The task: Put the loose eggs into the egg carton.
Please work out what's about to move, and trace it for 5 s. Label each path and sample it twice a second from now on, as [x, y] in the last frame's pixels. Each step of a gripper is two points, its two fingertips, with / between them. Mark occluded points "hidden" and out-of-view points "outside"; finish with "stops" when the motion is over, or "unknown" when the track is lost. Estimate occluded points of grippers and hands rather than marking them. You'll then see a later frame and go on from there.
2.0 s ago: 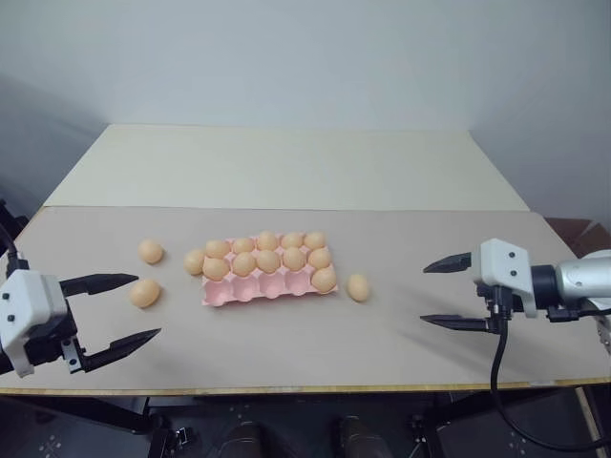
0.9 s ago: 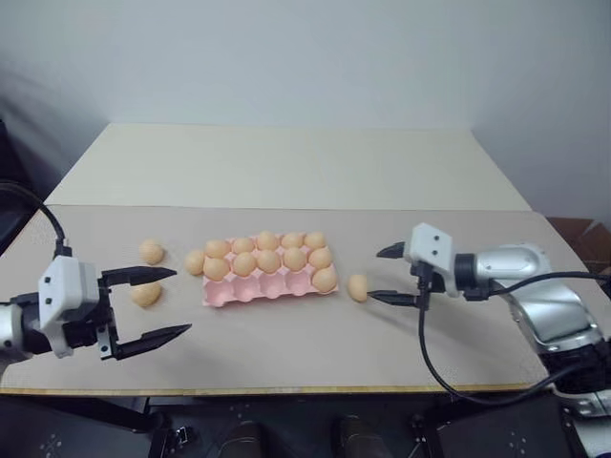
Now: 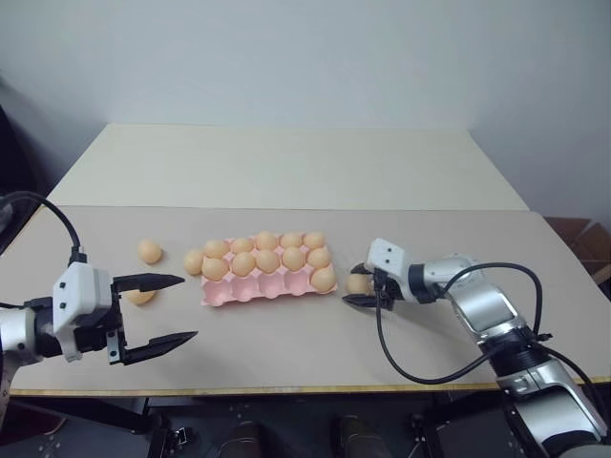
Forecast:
brown egg: [358, 285] [334, 272] [304, 255] [302, 262] [301, 272] [299, 281] stops
brown egg: [140, 291] [143, 291] [144, 291] [144, 290] [144, 289] [144, 289] [150, 281] [155, 271] [172, 258] [252, 262] [272, 274]
left gripper: [185, 280]/[199, 332] [174, 283]/[189, 334] [159, 287]/[178, 337] [145, 288]/[167, 331] [125, 284]/[153, 320] [106, 280]/[139, 309] [132, 267]/[158, 293] [158, 257]/[176, 278] [193, 243]/[203, 261] [271, 249]/[275, 271] [277, 252]/[282, 280]
right gripper: [350, 271]/[342, 299] [326, 258]/[319, 281] [297, 239]/[289, 263] [304, 247]/[298, 278] [315, 257]/[309, 296] [326, 267]/[321, 315] [340, 266]/[333, 313] [349, 265]/[340, 311] [358, 260]/[347, 306] [367, 264]/[351, 309] [372, 265]/[354, 310]

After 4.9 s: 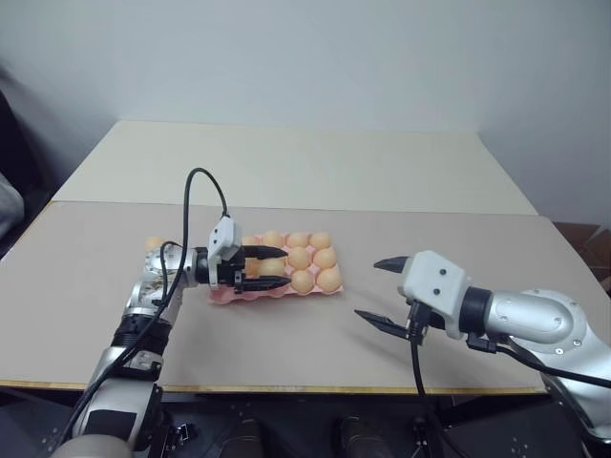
brown egg: [157, 248] hidden [157, 248] [158, 248] [158, 248] [160, 248] [183, 254] [221, 263] [247, 280] [246, 285] [248, 285]
left gripper: [288, 254]/[291, 281] [232, 242]/[244, 276] [158, 252]/[184, 285] [128, 237]/[164, 259] [148, 231]/[181, 245] [155, 235]/[182, 245] [185, 241]/[204, 255] [235, 250]/[243, 271] [257, 251]/[262, 286] [197, 249]/[209, 290] [124, 264]/[148, 298]
right gripper: [372, 265]/[354, 310] [372, 263]/[354, 309] [370, 267]/[357, 314] [366, 269]/[357, 318] [372, 272]/[360, 321] stops

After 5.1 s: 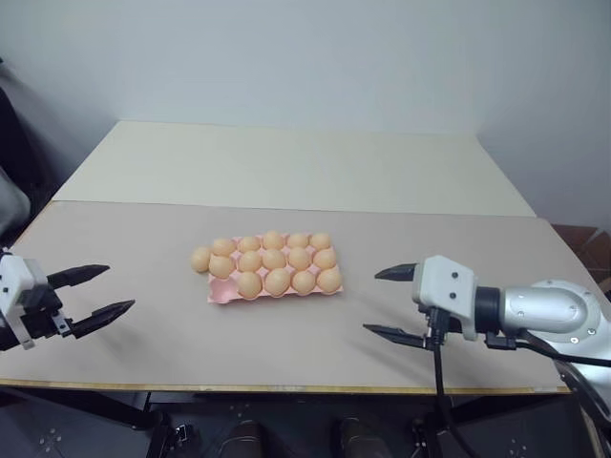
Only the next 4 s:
brown egg: [201, 260] [202, 260] [202, 260] [202, 257] [200, 255] [197, 253] [219, 267] [226, 285] [221, 286]
left gripper: [110, 267]/[136, 301] [145, 256]/[166, 287] [183, 250]/[200, 279] [196, 246]/[210, 273] [198, 245]/[211, 269] [200, 243]/[211, 265] [222, 257]/[229, 281] [223, 255]/[225, 294] [169, 243]/[180, 289]
right gripper: [374, 277]/[363, 324] [374, 277]/[362, 325] [375, 278]/[362, 326] [375, 277]/[361, 326] [375, 277]/[361, 326] [374, 277]/[360, 325] [376, 278]/[362, 325] [378, 276]/[363, 323] [390, 272]/[375, 321]

